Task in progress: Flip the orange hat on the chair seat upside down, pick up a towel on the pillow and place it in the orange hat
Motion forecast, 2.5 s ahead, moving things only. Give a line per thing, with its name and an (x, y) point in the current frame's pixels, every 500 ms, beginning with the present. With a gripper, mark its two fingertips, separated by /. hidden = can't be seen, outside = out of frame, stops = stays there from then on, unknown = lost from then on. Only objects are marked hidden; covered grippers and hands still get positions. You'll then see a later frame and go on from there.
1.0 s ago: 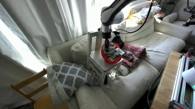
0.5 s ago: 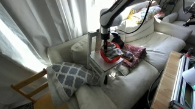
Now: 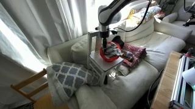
gripper: (105, 48)/(106, 51) (106, 44)/(107, 48) (108, 29)/(109, 33) (115, 14)/(115, 18) (122, 9)/(123, 13) (127, 8)/(128, 11)

